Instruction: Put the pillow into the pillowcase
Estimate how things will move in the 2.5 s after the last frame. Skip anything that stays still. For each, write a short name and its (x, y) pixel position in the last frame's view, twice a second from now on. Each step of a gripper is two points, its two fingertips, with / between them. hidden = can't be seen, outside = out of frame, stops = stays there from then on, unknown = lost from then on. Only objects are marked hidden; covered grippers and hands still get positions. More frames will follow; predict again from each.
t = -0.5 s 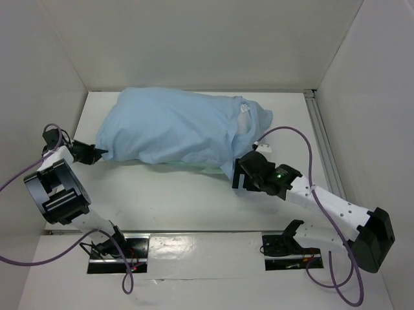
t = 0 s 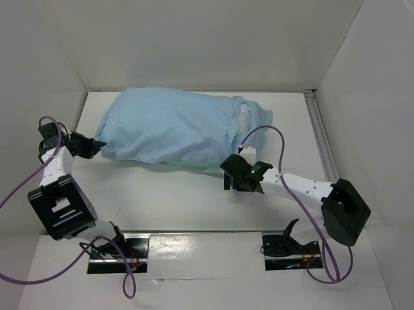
pillow in blue and green pillowcase: (183, 130) (184, 130) (185, 120) (190, 157) (192, 142) (197, 120)
robot's left gripper: (105, 144)/(105, 144) (111, 142)/(111, 142) (101, 114)/(101, 114) (62, 80)/(62, 80) (96, 100)/(99, 89) (107, 98)/(119, 87)
robot's right gripper: (231, 184)/(252, 185) (242, 187)/(248, 188) (267, 142)/(267, 142) (322, 98)/(322, 98) (267, 91)/(285, 94) (264, 88)/(288, 91)

